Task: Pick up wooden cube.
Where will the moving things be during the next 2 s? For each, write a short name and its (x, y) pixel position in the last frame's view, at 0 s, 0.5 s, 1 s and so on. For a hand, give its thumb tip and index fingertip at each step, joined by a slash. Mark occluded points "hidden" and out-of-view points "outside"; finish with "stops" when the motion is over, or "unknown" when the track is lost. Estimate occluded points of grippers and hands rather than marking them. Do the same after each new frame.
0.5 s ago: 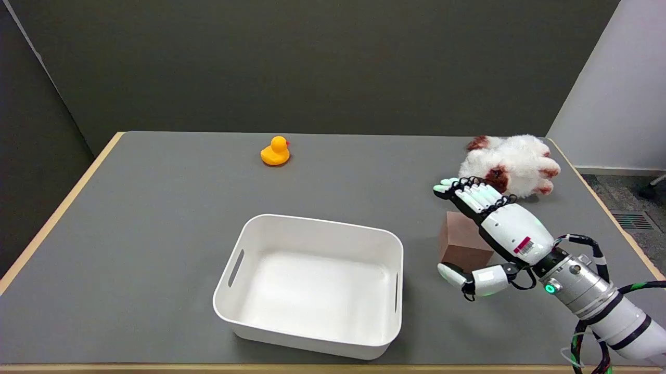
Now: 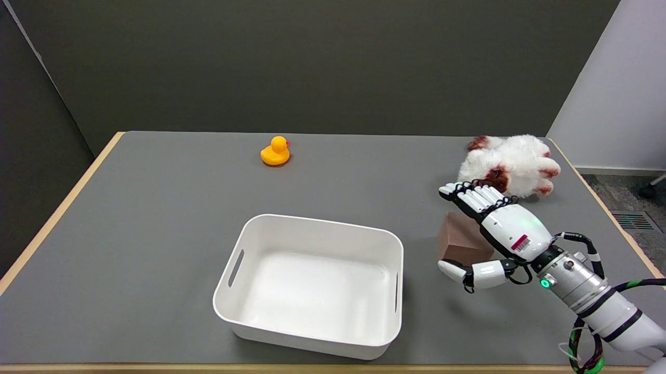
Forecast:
white robot hand: (439, 263)/(440, 192) (444, 258)/(445, 195) (442, 256)/(444, 198) (437, 258)/(440, 202) (431, 259)/(436, 205)

